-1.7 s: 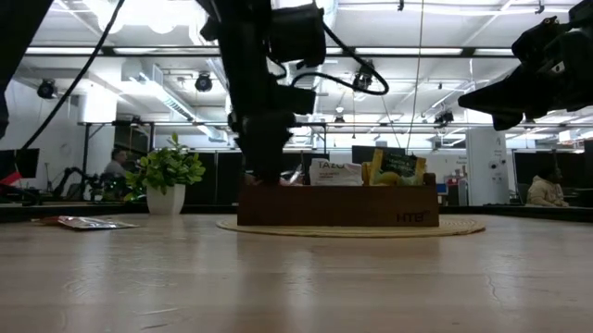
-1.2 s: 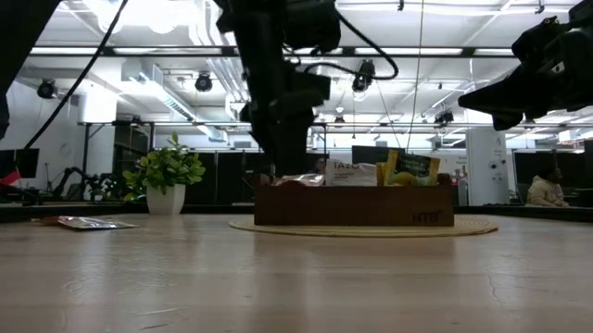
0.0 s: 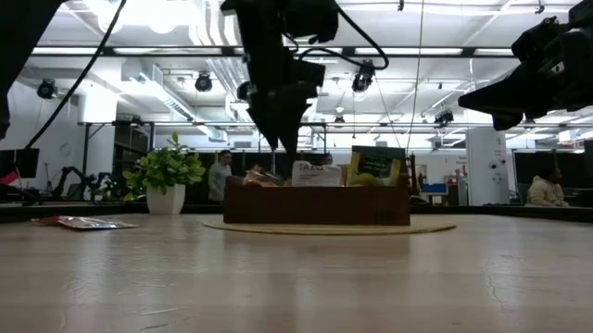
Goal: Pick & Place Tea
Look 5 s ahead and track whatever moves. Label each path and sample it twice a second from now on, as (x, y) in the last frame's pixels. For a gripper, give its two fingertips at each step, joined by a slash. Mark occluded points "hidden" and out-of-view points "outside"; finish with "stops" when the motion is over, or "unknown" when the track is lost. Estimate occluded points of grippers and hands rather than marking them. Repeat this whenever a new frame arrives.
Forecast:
wooden tea box: (317, 204) (317, 204) (296, 204) (285, 204) (282, 204) (298, 204) (315, 204) (331, 203) stops
round woven placemat: (329, 225) (329, 225) (309, 225) (301, 225) (300, 225) (314, 225) (330, 224) (345, 224) stops
orange tea packet: (263, 184) (261, 186) (238, 188) (229, 188) (226, 190) (247, 190) (264, 190) (279, 191) stops
robot's left gripper: (273, 145)/(290, 151) (258, 166)/(271, 174) (247, 193)/(257, 207) (233, 170)/(240, 181) (223, 196)/(228, 214) (246, 193)/(256, 205) (265, 145)/(278, 150) (216, 133)/(233, 136) (180, 128)/(206, 128) (108, 153)/(111, 159) (78, 193)/(55, 196)

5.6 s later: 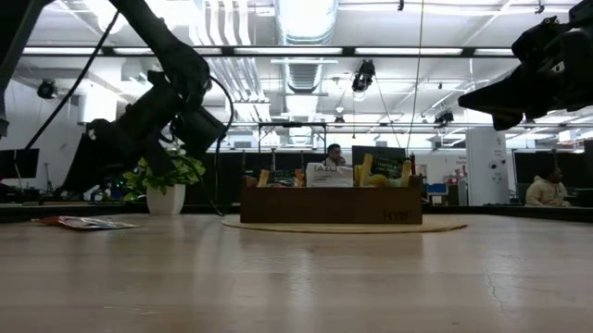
orange tea packet: (67, 220) (67, 220) (67, 220) (69, 219) (74, 218) (106, 205) (176, 174) (250, 142) (275, 163) (278, 177) (275, 181)
robot's left gripper: (78, 203)/(67, 200) (117, 222)/(107, 222) (109, 228)/(97, 226) (97, 239)/(84, 239) (94, 244)/(87, 246) (105, 231)/(105, 231) (183, 174)/(183, 174) (261, 116)/(261, 116) (281, 151)/(281, 151) (284, 168)/(284, 168) (280, 178)/(280, 178)

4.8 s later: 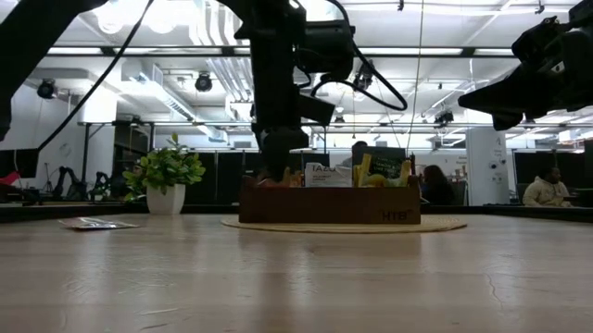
robot's left gripper: (280, 174)/(280, 174) (284, 175)/(284, 177) (285, 158)/(291, 165) (288, 184)/(293, 199) (289, 143)/(293, 156) (245, 144)/(248, 156) (201, 149)/(213, 152) (103, 194)/(112, 203) (103, 230)/(113, 240) (117, 220)/(127, 228) (105, 256)/(118, 263)

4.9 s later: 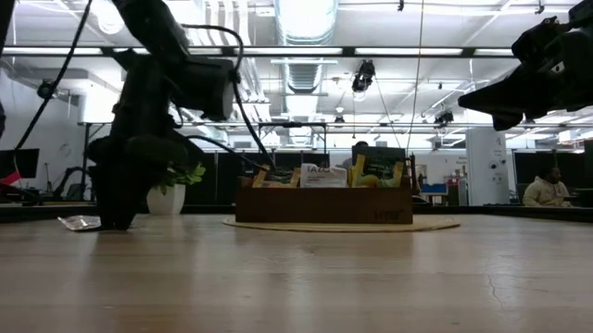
orange tea packet: (96, 223) (109, 222) (146, 197) (212, 148) (249, 135) (262, 150) (274, 164) (275, 171) (275, 180) (274, 186) (274, 186)
robot's left gripper: (108, 250)/(121, 256) (105, 267)/(106, 268) (159, 225)/(159, 225) (221, 133)/(221, 133) (246, 122)/(246, 122) (278, 132)/(278, 132) (275, 148)/(275, 148) (269, 149)/(269, 149) (270, 153)/(275, 137) (271, 127)/(281, 108) (283, 112)/(296, 101)

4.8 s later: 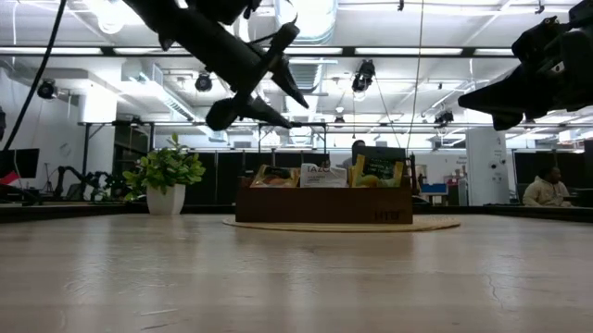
wooden tea box: (324, 203) (324, 203) (324, 203) (318, 203) (312, 203) stops
robot's left gripper: (289, 118)/(303, 98) (275, 107)/(278, 108) (279, 151)/(277, 157) (274, 181)/(270, 194) (284, 148)/(280, 153) (290, 123)/(287, 119) (279, 87)/(282, 78) (288, 43)/(285, 18) (245, 43)/(241, 18) (164, 29)/(152, 3) (127, 15)/outside

